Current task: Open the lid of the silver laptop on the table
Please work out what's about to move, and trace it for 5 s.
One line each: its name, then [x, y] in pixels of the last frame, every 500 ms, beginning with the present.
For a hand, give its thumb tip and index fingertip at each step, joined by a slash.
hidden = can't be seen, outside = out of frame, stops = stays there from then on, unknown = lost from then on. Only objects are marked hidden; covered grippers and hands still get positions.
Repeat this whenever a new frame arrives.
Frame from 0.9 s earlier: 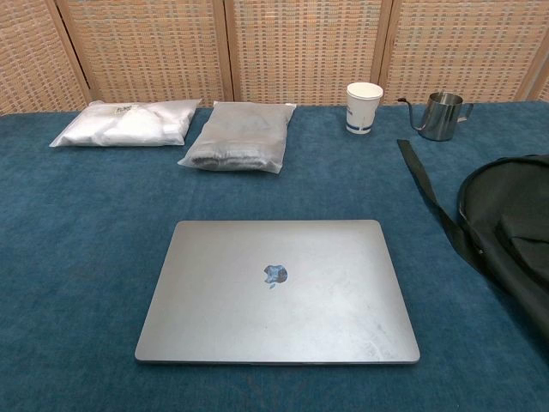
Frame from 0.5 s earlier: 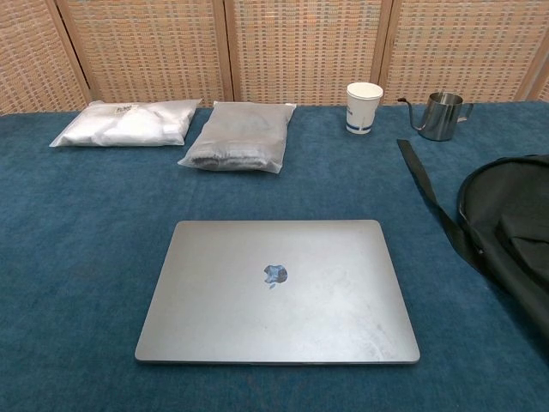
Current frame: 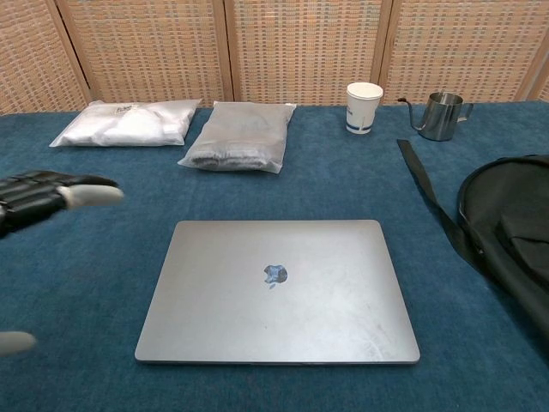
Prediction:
silver laptop: [277, 291] [277, 291] [277, 291] [277, 291] [277, 291] [280, 282] [281, 269] [282, 253] [282, 248] stops
left robot hand: [33, 341]/[121, 196] [198, 363]/[296, 241] [260, 376]/[354, 268] [279, 376]/[368, 275] [282, 370]/[368, 271] [288, 354]/[365, 270] [295, 319]/[359, 255] [286, 260]/[340, 191] [284, 242]/[331, 172] [282, 218]/[328, 150] [277, 201]/[321, 132]
right robot hand: outside outside outside outside outside outside outside outside outside [547, 245]/[497, 231] [495, 268]/[423, 267]

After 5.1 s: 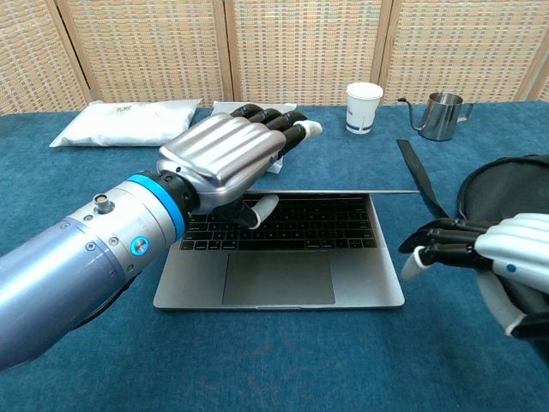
silver laptop: [279, 245] [275, 242] [275, 237] [275, 223] [275, 202] [275, 192] stops
left robot hand: [275, 197]/[320, 129] [267, 188]/[310, 118] [265, 179]/[307, 108] [254, 150]/[292, 80] [230, 106]/[260, 37] [209, 81]/[233, 15] [186, 78]/[204, 17] [178, 70]/[195, 9] [150, 43]/[164, 0] [42, 13]/[56, 0] outside
right robot hand: [482, 274]/[405, 276] [427, 296]/[374, 291] [414, 300]/[367, 303] [410, 303]/[364, 306] [410, 304]/[365, 306] [416, 303]/[370, 306] [424, 300]/[377, 303] [425, 300]/[380, 304] [440, 239]/[385, 237] [508, 125]/[437, 119] outside

